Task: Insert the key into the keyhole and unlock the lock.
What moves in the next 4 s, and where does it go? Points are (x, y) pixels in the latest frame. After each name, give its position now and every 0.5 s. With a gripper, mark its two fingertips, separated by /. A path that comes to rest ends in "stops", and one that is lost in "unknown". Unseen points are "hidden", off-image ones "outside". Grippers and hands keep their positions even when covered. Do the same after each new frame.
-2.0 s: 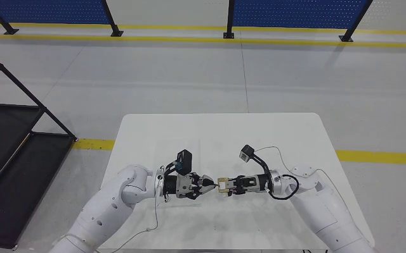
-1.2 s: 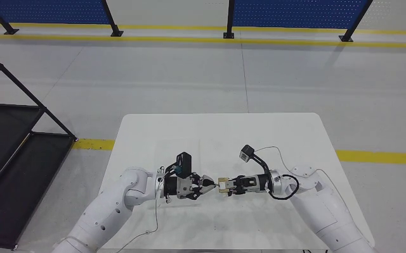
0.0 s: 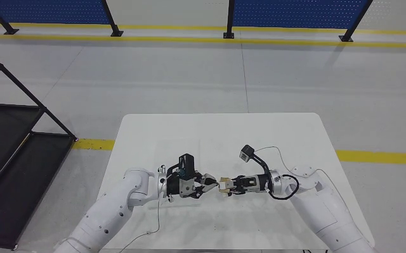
brass padlock: (227, 186) (227, 186) (227, 186) (226, 184) (222, 182) (220, 180) (220, 179) (219, 176) (218, 173)
small silver key: (218, 183) (218, 183) (218, 183) (216, 182) (214, 180) (213, 179) (214, 178) (212, 175) (210, 176)
robot's left gripper: (218, 183)/(218, 183) (216, 177)/(217, 185) (176, 147)/(188, 182) (171, 145)/(184, 180) stops
robot's right gripper: (219, 187)/(219, 187) (219, 187)/(219, 187) (219, 187)/(219, 187) (219, 187)/(219, 187) (214, 183)/(215, 184) (214, 181)/(214, 181) (215, 180)/(216, 181) (211, 169)/(227, 180) (215, 155)/(236, 169)

